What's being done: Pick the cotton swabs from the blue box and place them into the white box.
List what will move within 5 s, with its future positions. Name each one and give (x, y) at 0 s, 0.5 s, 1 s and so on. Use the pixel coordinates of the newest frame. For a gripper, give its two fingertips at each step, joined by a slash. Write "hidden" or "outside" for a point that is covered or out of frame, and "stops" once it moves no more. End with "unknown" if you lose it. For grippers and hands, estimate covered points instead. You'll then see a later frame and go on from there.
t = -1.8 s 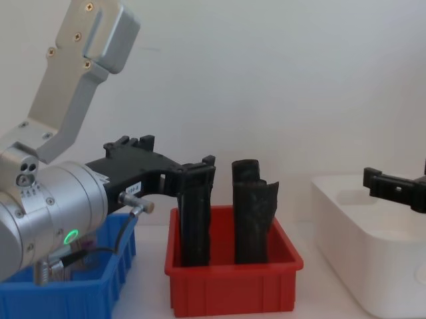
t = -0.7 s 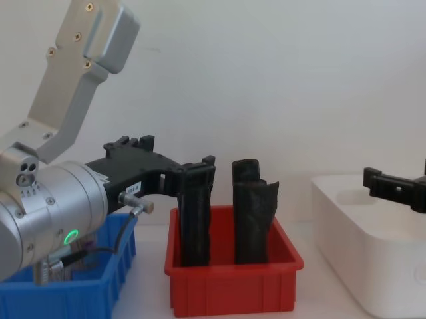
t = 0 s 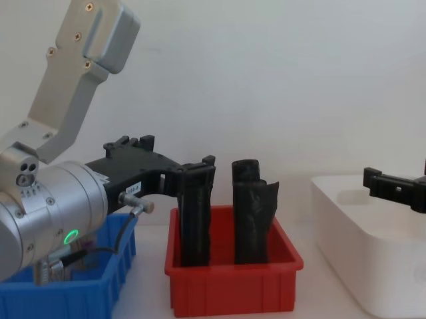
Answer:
clear jar of swab sticks with teal lid: (53, 271) (53, 271) (53, 271) (53, 271) (53, 271) (53, 271) (53, 271) (50, 267) (48, 264) (78, 216) (108, 169)
left gripper: (148, 143)/(210, 164) (136, 142)/(196, 161) (98, 151)/(156, 166) (67, 181)/(123, 195) (35, 212)/(90, 223) (26, 227)/(79, 240) (23, 241)/(71, 253) (26, 241)/(69, 251) (30, 241)/(66, 249) (65, 190)/(95, 198) (99, 139)/(125, 147)

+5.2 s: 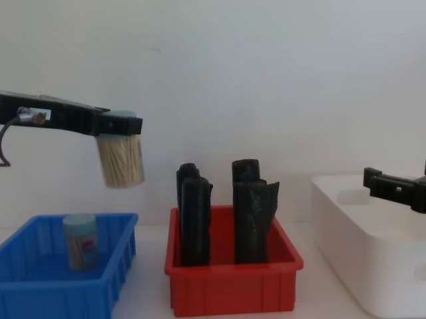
clear jar of swab sticks with teal lid: (120, 150) (157, 129) (194, 109) (213, 99) (215, 97) (216, 97) (216, 97) (216, 97) (215, 97) (210, 98) (218, 99)
left gripper: (113, 119)/(136, 126) (153, 96)/(175, 101) (194, 72)/(214, 76) (214, 61)/(233, 64) (216, 59)/(235, 62) (217, 58)/(236, 62) (217, 58)/(236, 62) (217, 58)/(236, 62) (213, 58)/(237, 62) (193, 56)/(242, 61) (193, 56)/(242, 61)
right gripper: (369, 177)/(425, 166) (360, 174)/(419, 162) (351, 171)/(411, 158) (321, 161)/(379, 144) (274, 138)/(327, 116) (243, 130)/(293, 106) (220, 131)/(269, 108) (198, 132)/(244, 110) (185, 121)/(215, 108) (181, 120)/(206, 108) (189, 121)/(214, 110)

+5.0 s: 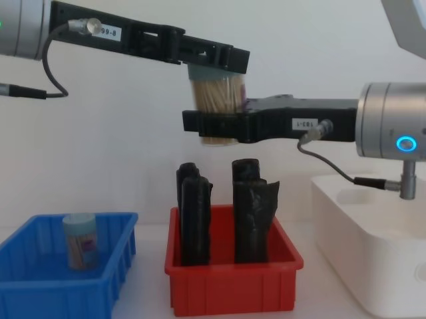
clear jar of swab sticks with teal lid: (218, 99) (269, 102) (329, 112) (387, 127) (415, 169) (419, 270) stops
left gripper: (193, 56)/(242, 61) (193, 56)/(242, 61) (193, 56)/(242, 61) (193, 56)/(242, 61) (193, 56)/(242, 61) (193, 56)/(242, 61) (193, 56)/(242, 61) (193, 57)/(242, 63) (185, 86)/(236, 98) (174, 108)/(228, 125) (162, 128)/(219, 149)
right gripper: (189, 121)/(214, 110) (240, 122)/(266, 112) (300, 131)/(325, 122) (358, 142)/(383, 136) (390, 183)/(416, 177) (392, 203)/(425, 197) (394, 188)/(425, 181) (395, 175)/(425, 168) (389, 180)/(425, 171) (380, 181)/(425, 171) (373, 180)/(425, 169)

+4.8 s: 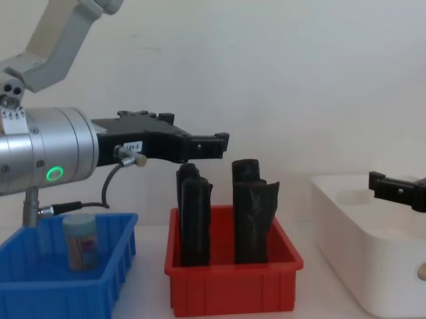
black garbage bag roll: (253, 230) (253, 230) (253, 230) (253, 230) (253, 230) (253, 230) (253, 230) (254, 224) (262, 191) (287, 171) (337, 168)
left gripper: (168, 121)/(223, 142) (154, 138)/(213, 160) (149, 144)/(210, 165) stops
right gripper: (375, 181)/(425, 171) (369, 177)/(425, 166) (368, 177)/(425, 166) (335, 182)/(391, 170) (297, 193)/(348, 179) (256, 209)/(299, 190) (241, 212)/(276, 196) (231, 207)/(260, 193) (241, 169)/(268, 158) (267, 142)/(294, 134) (316, 132)/(345, 126)

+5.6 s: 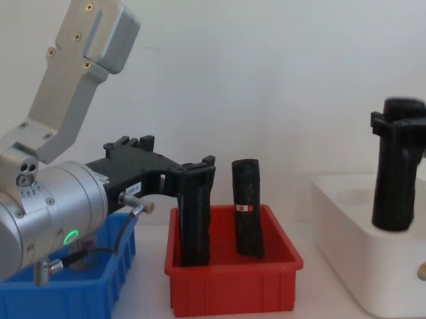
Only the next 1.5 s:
black garbage bag roll: (398, 164) (395, 199) (392, 235) (390, 256)
right gripper: (376, 120)/(407, 116) (372, 130)/(412, 124) (368, 140)/(417, 131) (366, 146)/(420, 136)

